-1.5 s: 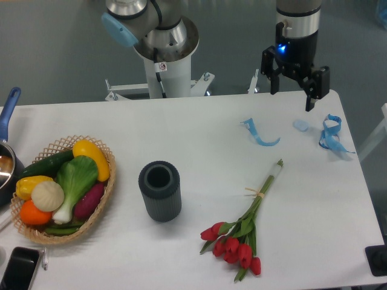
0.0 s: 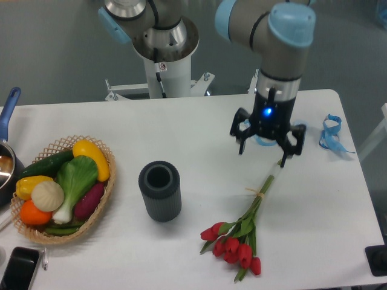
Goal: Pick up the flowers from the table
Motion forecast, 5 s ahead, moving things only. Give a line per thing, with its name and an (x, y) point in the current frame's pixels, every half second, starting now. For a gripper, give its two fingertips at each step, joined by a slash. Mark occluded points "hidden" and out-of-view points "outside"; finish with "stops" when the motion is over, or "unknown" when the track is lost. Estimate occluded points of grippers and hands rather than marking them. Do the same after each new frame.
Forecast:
red tulip bouquet: (244, 226) (244, 226) (244, 226) (244, 226) (244, 226) (244, 226) (245, 227) (248, 229) (250, 232) (255, 231) (274, 222)
gripper: (279, 167)/(242, 155) (269, 203)/(232, 193) (268, 216)/(234, 206) (270, 226)/(238, 211) (264, 225)/(234, 209) (266, 226)/(237, 210) (263, 230)/(235, 214) (261, 228)/(242, 218) (257, 229)/(246, 223) (261, 229)/(250, 222) (282, 230)/(267, 225)

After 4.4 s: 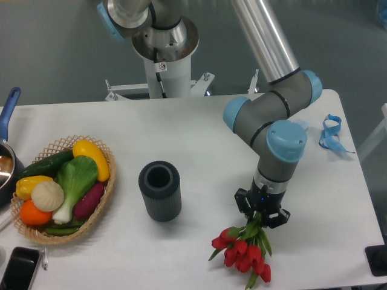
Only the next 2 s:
red tulip bouquet: (251, 233) (270, 224) (289, 215) (313, 188) (339, 156)
gripper: (259, 229)/(247, 223) (278, 233)/(264, 228) (294, 216)/(276, 211) (316, 183)/(296, 179) (335, 162)/(314, 157)

